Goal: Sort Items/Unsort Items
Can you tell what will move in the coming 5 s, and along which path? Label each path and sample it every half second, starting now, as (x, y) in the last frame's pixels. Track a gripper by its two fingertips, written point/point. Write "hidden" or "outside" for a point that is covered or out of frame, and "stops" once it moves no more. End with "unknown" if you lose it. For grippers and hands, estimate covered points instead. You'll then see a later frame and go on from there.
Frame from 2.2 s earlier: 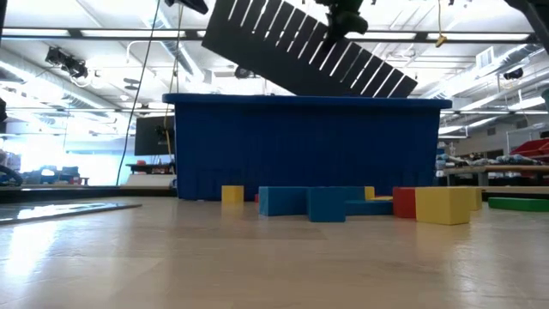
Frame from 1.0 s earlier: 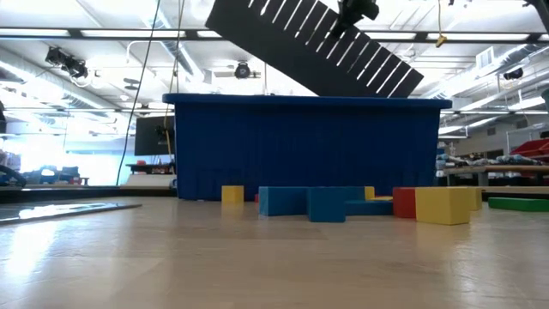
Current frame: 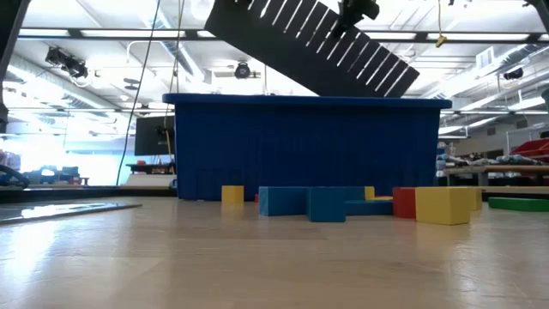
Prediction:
dark gray slotted divider: (311, 50) (317, 36) (337, 2) (305, 52) (297, 40) (290, 20) (294, 15) (297, 13) (300, 21) (307, 31) (311, 40)
robot's left gripper: (252, 3)/(252, 2) outside outside (262, 12)/(262, 12) outside outside outside outside outside outside outside
robot's right gripper: (334, 38)/(334, 38) (336, 16)/(336, 15) outside outside (349, 4)/(350, 4) (352, 7)/(352, 7) (347, 8)/(348, 8) (340, 30)/(340, 29) (344, 32)/(344, 32) (353, 40)/(353, 40) (359, 46)/(359, 46)

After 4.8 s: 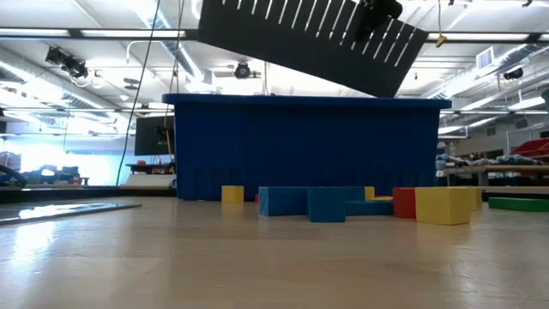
dark gray slotted divider: (311, 36) (311, 45) (312, 44) (314, 42) (314, 42) (311, 45) (306, 57) (306, 58) (307, 55) (311, 47) (310, 47)
robot's left gripper: outside (194, 7)/(197, 6) (198, 20)/(201, 19) (198, 20)/(200, 19) (198, 20)/(200, 19) (198, 20)/(200, 19) (200, 18)/(202, 17) (209, 15)/(210, 13) (214, 6)/(215, 5) stops
robot's right gripper: (356, 42)/(356, 42) (354, 54)/(354, 54) (354, 57)/(354, 57) (354, 53)/(354, 53) (356, 46)/(356, 46) (354, 50)/(354, 50) (350, 61)/(350, 61) (350, 62)/(350, 62) (351, 62)/(351, 62) (354, 53)/(354, 53) (358, 55)/(358, 55)

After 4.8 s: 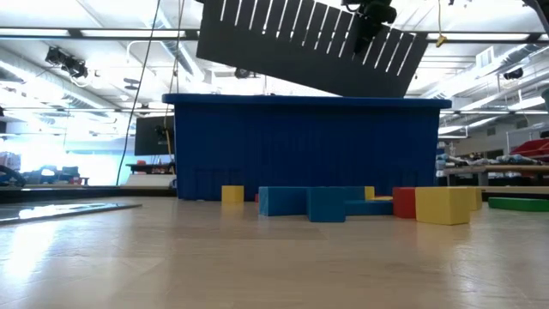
robot's left gripper: (211, 6)/(213, 5) (211, 7)/(212, 7) (215, 3)/(214, 2) outside outside outside outside (234, 15)/(234, 15) (232, 21)/(232, 20) (232, 23)/(232, 23) (225, 30)/(225, 30)

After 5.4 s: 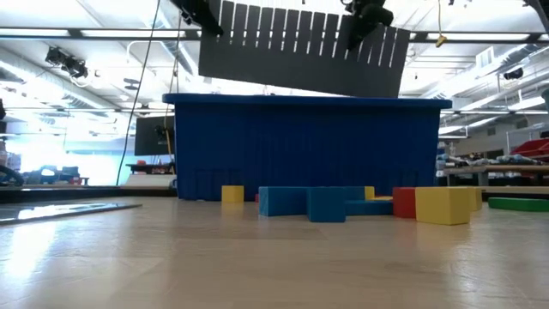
dark gray slotted divider: (303, 52) (302, 56) (302, 60) (302, 61) (301, 63) (301, 66) (301, 67) stops
robot's left gripper: (219, 41)/(219, 41) (220, 59)/(220, 59) (220, 60)/(220, 60) (217, 59)/(217, 59) (216, 59)/(216, 59) (219, 68)/(219, 68) (217, 68)/(217, 68) (217, 71)/(217, 71) stops
robot's right gripper: (346, 48)/(346, 48) (345, 55)/(345, 55) (345, 54)/(345, 54) (342, 52)/(342, 52) (341, 55)/(341, 55) (341, 56)/(341, 56) (339, 56)/(339, 56) (338, 56)/(338, 56) stops

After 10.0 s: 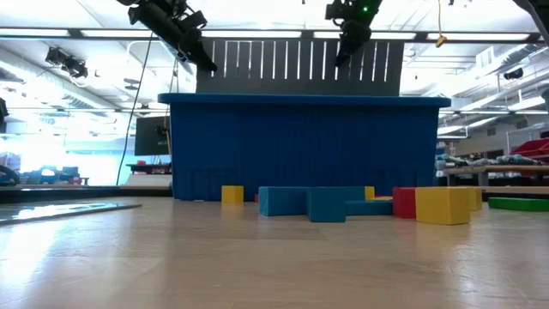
dark gray slotted divider: (298, 76) (298, 77) (297, 83) (296, 88) (295, 88) (295, 88) (295, 88) (295, 88) (295, 88) (295, 90) (295, 110)
robot's left gripper: (212, 75)/(212, 75) (211, 76)/(211, 76) (207, 82)/(207, 82) (206, 84)/(207, 83) (202, 86)/(203, 86) (194, 81)/(196, 81) (182, 59)/(184, 61) (203, 17)/(205, 15) (243, 35)/(243, 35) (255, 50)/(255, 50) (260, 70)/(260, 70)
robot's right gripper: (337, 64)/(337, 64) (337, 65)/(337, 65) (335, 63)/(335, 63) (332, 61)/(332, 60) (332, 60)/(332, 58) (315, 43)/(316, 41) (312, 39)/(313, 38) (313, 39)/(313, 39) (301, 46)/(301, 46) (308, 52)/(308, 52) (317, 75)/(317, 75)

